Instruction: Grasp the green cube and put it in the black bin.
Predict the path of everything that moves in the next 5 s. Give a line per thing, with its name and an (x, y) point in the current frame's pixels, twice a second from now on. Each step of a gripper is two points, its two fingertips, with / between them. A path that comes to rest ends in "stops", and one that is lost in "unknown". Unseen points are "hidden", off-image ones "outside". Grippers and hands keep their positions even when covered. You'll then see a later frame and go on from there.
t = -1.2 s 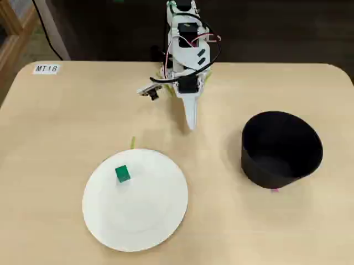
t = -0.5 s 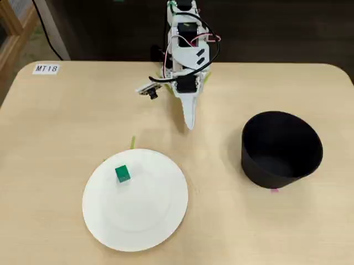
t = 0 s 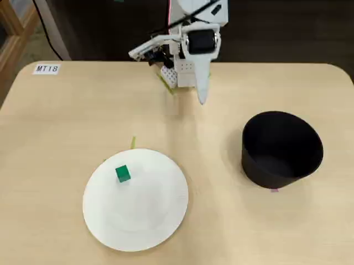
green cube: (123, 173) (123, 173) (123, 173) (123, 173) (123, 173) (123, 173) (122, 173) (120, 172) (180, 162) (266, 145) (281, 137)
white robot gripper: (202, 104)/(201, 102) (162, 132)/(162, 129) (132, 146)/(133, 143) (126, 160)/(129, 153) (123, 175)/(127, 159) (125, 184)/(126, 163) (122, 182)/(125, 167) (118, 176)/(123, 168) (177, 169)/(179, 158) (264, 153)/(262, 142) (282, 146)/(277, 135)

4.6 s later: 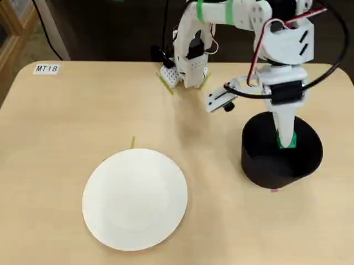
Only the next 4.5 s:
green cube: (287, 140) (279, 137) (288, 155) (286, 159) stops
white robot gripper: (286, 147)/(283, 137) (281, 145)/(276, 135) (295, 157)/(277, 134) (230, 134)/(225, 126) (197, 114)/(197, 111) (190, 115)/(189, 112) (190, 121)/(189, 119) stops

